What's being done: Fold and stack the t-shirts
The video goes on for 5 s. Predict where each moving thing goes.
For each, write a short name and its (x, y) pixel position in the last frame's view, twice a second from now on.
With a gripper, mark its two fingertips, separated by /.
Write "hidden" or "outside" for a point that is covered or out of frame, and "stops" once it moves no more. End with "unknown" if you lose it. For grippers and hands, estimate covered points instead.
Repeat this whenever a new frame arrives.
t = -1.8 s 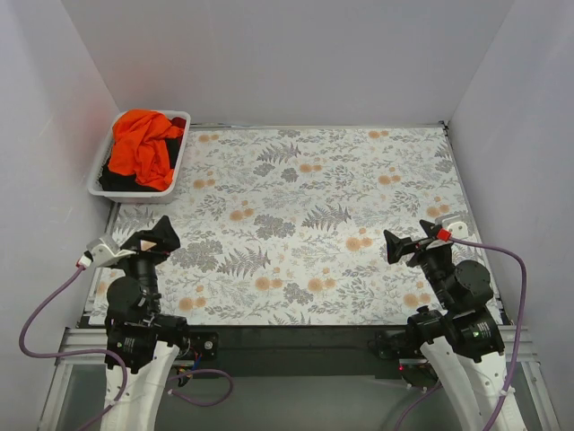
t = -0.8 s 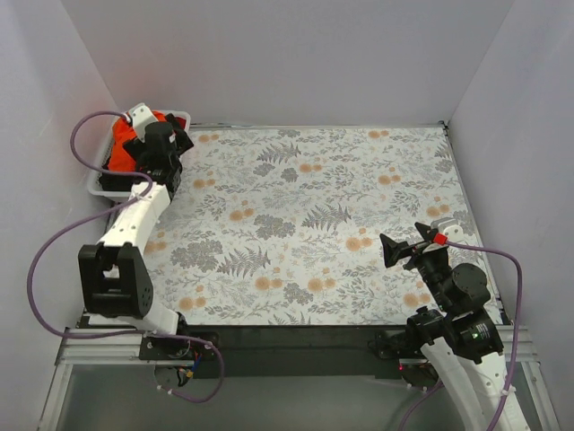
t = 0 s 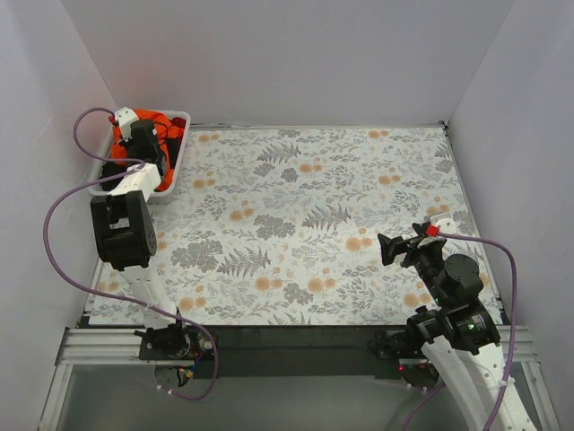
orange t-shirt: (143, 148) (150, 124) (295, 144) (316, 241) (315, 242) (303, 242) (277, 253) (277, 253) (277, 253) (279, 252) (288, 226)
robot's left gripper: (135, 151)/(137, 150) (153, 100)/(155, 99) (265, 93)/(267, 93) (237, 201)/(261, 201) (234, 235)/(256, 233) (229, 229)/(252, 227) (204, 221)/(226, 214) (231, 242)/(249, 236) (232, 272)/(248, 264) (230, 261)/(241, 251) (221, 229)/(222, 228)
robot's right gripper: (379, 233)/(410, 223) (382, 232)/(413, 223) (387, 230)/(420, 222) (375, 226)/(405, 217) (352, 247)/(370, 245) (328, 276)/(342, 271) (257, 284)/(268, 276) (347, 209)/(359, 210) (358, 212)/(367, 216) (351, 212)/(355, 214) (382, 178)/(382, 178)

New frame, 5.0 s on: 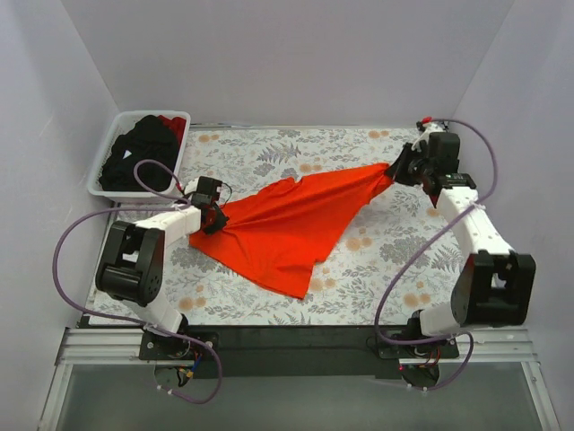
orange t-shirt: (289, 224) (281, 222) (272, 220) (269, 219) (269, 219) (268, 220) (279, 215) (291, 210) (303, 207) stops
robot's left gripper: (218, 227)/(220, 226) (200, 198)/(216, 193) (240, 238)/(260, 236) (272, 266)/(290, 272) (284, 271)/(287, 272) (258, 261)/(259, 262) (242, 234)/(244, 235) (223, 227)/(225, 227) (212, 222)/(214, 222) stops
robot's right gripper: (387, 173)/(387, 173) (407, 181)/(419, 184) (356, 221)/(368, 220) (346, 249)/(359, 247) (346, 255)/(358, 253) (341, 253)/(355, 252) (355, 230)/(367, 231) (362, 224)/(362, 224) (417, 166)/(427, 169) (391, 213)/(399, 216) (384, 201)/(394, 204)

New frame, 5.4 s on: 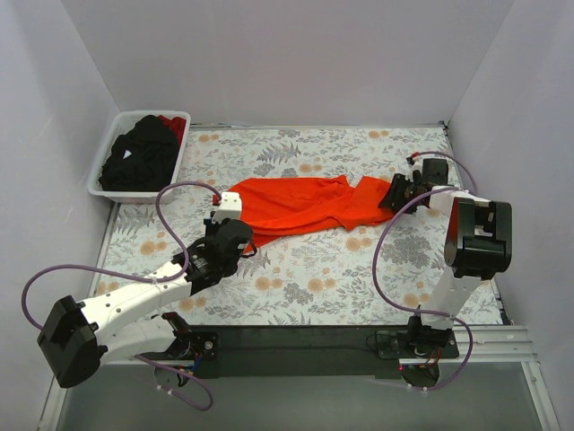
orange t-shirt: (308, 206) (305, 206) (304, 207) (303, 207) (303, 207) (303, 207) (303, 207) (303, 207) (303, 207) (306, 207) (321, 189)
robot's left gripper: (216, 225)/(218, 225) (217, 225)/(219, 225) (217, 225)/(219, 225) (218, 226)/(220, 226) (218, 226)/(220, 226) (218, 226)/(220, 226) (218, 226)/(220, 226) (218, 226)/(220, 226) (218, 226)/(220, 226) (214, 223)/(216, 223) (210, 169)/(213, 169)
robot's right gripper: (379, 205)/(388, 208) (375, 206)/(380, 208) (374, 207)/(377, 208) (369, 212)/(375, 214) (359, 208)/(369, 211) (373, 223)/(385, 227) (372, 222)/(382, 225) (373, 219)/(378, 220) (373, 223)/(375, 224) (380, 203)/(380, 203) (415, 145)/(415, 145)

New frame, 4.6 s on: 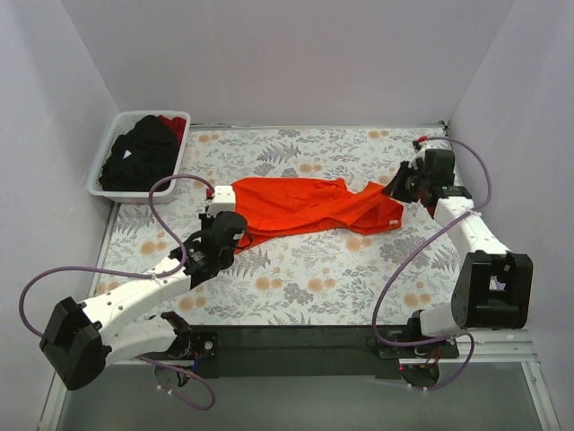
orange t-shirt: (307, 207) (323, 187) (312, 160) (328, 196) (317, 222) (309, 218) (308, 214) (306, 218) stops
robot's left gripper: (214, 221)/(216, 221) (210, 155)/(212, 155) (151, 115)/(154, 114) (149, 106)/(152, 106) (213, 153)/(215, 153) (218, 166)/(219, 166) (217, 158)/(219, 158) (215, 166)/(217, 167) (213, 164)/(215, 164) (207, 172)/(216, 174) (201, 156)/(217, 155)
robot's right gripper: (384, 191)/(384, 191) (424, 136)/(424, 136) (485, 120)/(485, 120) (532, 85)/(532, 85) (422, 140)/(422, 140) (399, 159)/(399, 159) (405, 159)/(405, 159) (394, 200)/(394, 200) (392, 202)/(392, 202) (389, 211)/(393, 214) (395, 184)/(401, 187)

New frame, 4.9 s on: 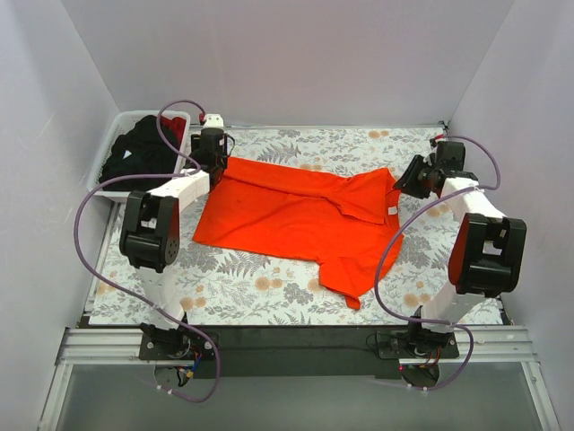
robot's left gripper: (200, 157)/(215, 157) (207, 204)/(218, 201) (202, 230)/(211, 227) (201, 234)/(210, 231) (199, 237)/(210, 233) (192, 225)/(209, 218) (193, 232)/(209, 225) (193, 232)/(210, 226) (197, 234)/(213, 228) (211, 234)/(217, 232) (213, 250)/(215, 249)
robot's right gripper: (395, 186)/(401, 190) (388, 210)/(394, 214) (385, 236)/(390, 239) (396, 228)/(400, 231) (369, 222)/(376, 223) (333, 274)/(341, 271) (334, 280)/(339, 278) (326, 278)/(326, 278) (323, 271)/(332, 268) (373, 252)/(377, 253) (390, 260)/(392, 262)

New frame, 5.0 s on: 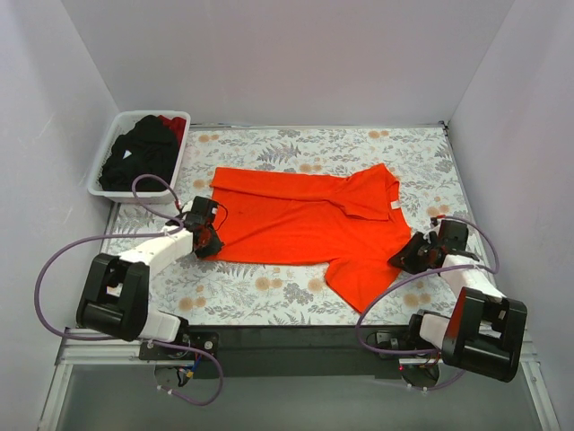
robot's left gripper: (214, 253)/(216, 252) (211, 244)/(219, 238) (214, 214)/(218, 211) (210, 213)/(213, 210) (208, 213)/(218, 204) (200, 197)/(215, 185) (202, 195)/(212, 187) (207, 194)/(208, 193) stops
robot's right gripper: (390, 260)/(393, 262) (393, 236)/(398, 240) (391, 210)/(396, 214) (395, 221)/(399, 224) (399, 212)/(403, 216) (385, 183)/(390, 186) (380, 191)/(384, 194) (380, 193)/(384, 196) (379, 196)/(384, 199) (379, 200)/(381, 201) (379, 182)/(384, 185)

